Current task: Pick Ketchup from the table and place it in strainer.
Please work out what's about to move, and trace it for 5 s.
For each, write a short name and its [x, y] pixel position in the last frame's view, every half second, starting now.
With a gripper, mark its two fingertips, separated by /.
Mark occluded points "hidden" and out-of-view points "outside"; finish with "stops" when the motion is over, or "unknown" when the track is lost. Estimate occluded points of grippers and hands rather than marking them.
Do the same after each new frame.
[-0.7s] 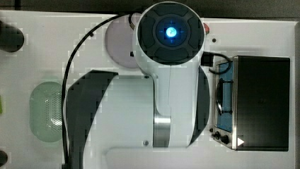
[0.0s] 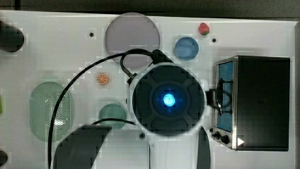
red ketchup bottle: hidden [134, 93] hidden hidden hidden [133, 92] [131, 91] [129, 89] [82, 108] [51, 119] [54, 114]
gripper: [166, 110]/[142, 87] [160, 92]/[135, 88] [155, 95]/[133, 98] [150, 89]/[130, 93] [148, 94]/[130, 98] [147, 92]/[133, 94] [148, 95]/[134, 98] [127, 75]/[108, 79] [70, 96]/[51, 99] [48, 119]/[31, 120] [58, 111]/[36, 110]

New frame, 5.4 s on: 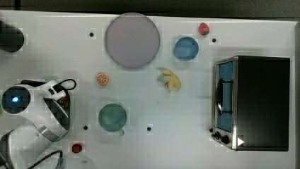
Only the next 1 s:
gripper: [62, 106]/[40, 103] [68, 91]/[41, 83] [124, 86]/[100, 64]

